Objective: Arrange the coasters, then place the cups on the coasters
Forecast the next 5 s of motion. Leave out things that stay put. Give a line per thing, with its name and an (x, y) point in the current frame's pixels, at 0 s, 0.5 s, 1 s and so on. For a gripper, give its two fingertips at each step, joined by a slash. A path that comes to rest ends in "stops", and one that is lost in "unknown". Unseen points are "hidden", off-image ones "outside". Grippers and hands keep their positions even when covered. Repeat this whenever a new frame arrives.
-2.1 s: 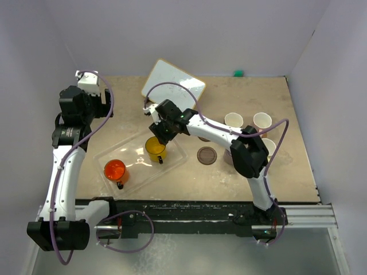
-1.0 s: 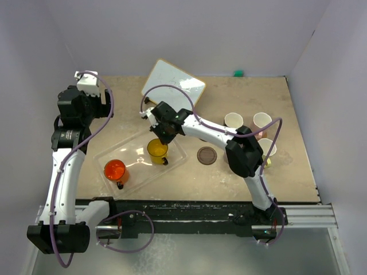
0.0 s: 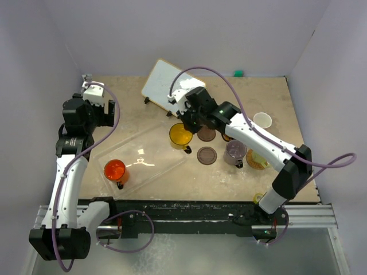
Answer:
yellow mug with black handle: (181, 136) (199, 130) (200, 130) (201, 130) (204, 128) (205, 127) stops
robot's left gripper: (91, 107)/(112, 111) (98, 110)/(118, 116) (101, 111)/(122, 118) stops
robot's right gripper: (186, 127)/(186, 126) (205, 122)/(206, 121) (207, 120)/(208, 120) (209, 124)/(209, 124) (212, 118)/(212, 118) (212, 120)/(213, 120) stops

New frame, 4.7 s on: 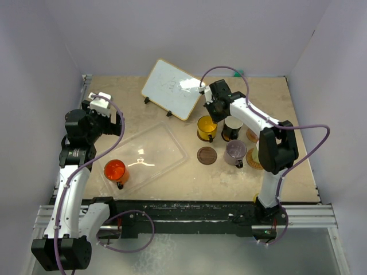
orange mug with black handle: (116, 172) (116, 172) (116, 172) (116, 172) (116, 172) (116, 172) (116, 172) (116, 172) (119, 168) (126, 159) (144, 145)
robot's left gripper: (103, 111)/(124, 118) (103, 111)/(124, 118) (103, 111)/(124, 118) (103, 111)/(124, 118) (101, 113)/(122, 121) (102, 131)/(120, 142) (103, 151)/(116, 163) (109, 162)/(114, 168) (115, 164)/(116, 164) (121, 149)/(122, 150) (141, 134)/(141, 135)
robot's right gripper: (214, 121)/(215, 121) (214, 121)/(215, 121) (213, 122)/(214, 121) (212, 122)/(215, 121) (209, 119)/(219, 113) (209, 110)/(221, 102) (212, 122)/(224, 112) (212, 123)/(224, 113) (212, 123)/(224, 114) (214, 122)/(226, 112) (231, 121)/(249, 112)

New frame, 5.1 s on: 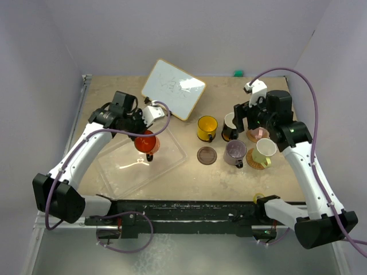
orange mug with black handle: (147, 144) (174, 147) (195, 149) (201, 149) (202, 151) (204, 152) (205, 152) (206, 151) stops
robot's left gripper: (144, 133)/(145, 134) (177, 132)/(177, 133) (196, 139)/(196, 140) (201, 139)/(201, 140) (201, 141)/(202, 142) (203, 142)/(204, 143) (203, 143)/(203, 144) (204, 142)/(205, 143) stops
robot's right gripper: (233, 120)/(251, 112) (244, 119)/(262, 112) (247, 120)/(265, 114) stops

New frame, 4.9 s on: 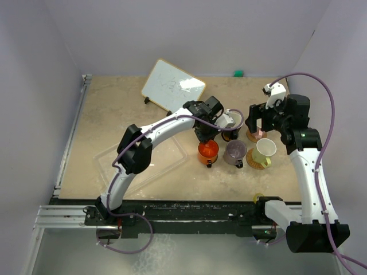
robot's left gripper: (206, 143)/(206, 145) (206, 140)/(208, 145) (204, 133)/(209, 141) (193, 121)/(199, 130) (168, 106)/(179, 117) (144, 100)/(160, 110) (126, 97)/(146, 105) (114, 93)/(135, 99) (113, 95)/(135, 100) (113, 93)/(135, 99) (111, 100)/(133, 106)
robot's right gripper: (246, 121)/(265, 115) (246, 121)/(265, 115) (246, 121)/(265, 115) (245, 121)/(264, 115) (245, 121)/(264, 115) (245, 122)/(265, 115) (248, 121)/(269, 114) (251, 119)/(273, 112) stops

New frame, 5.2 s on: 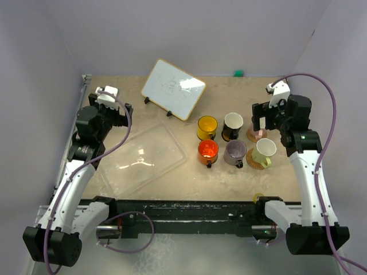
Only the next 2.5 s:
robot's left gripper: (110, 102)/(132, 108) (103, 104)/(126, 108) (100, 104)/(124, 107) (96, 104)/(121, 107) stops
robot's right gripper: (253, 118)/(276, 112) (256, 116)/(279, 110) (259, 123)/(283, 118) (260, 126)/(284, 121) stops

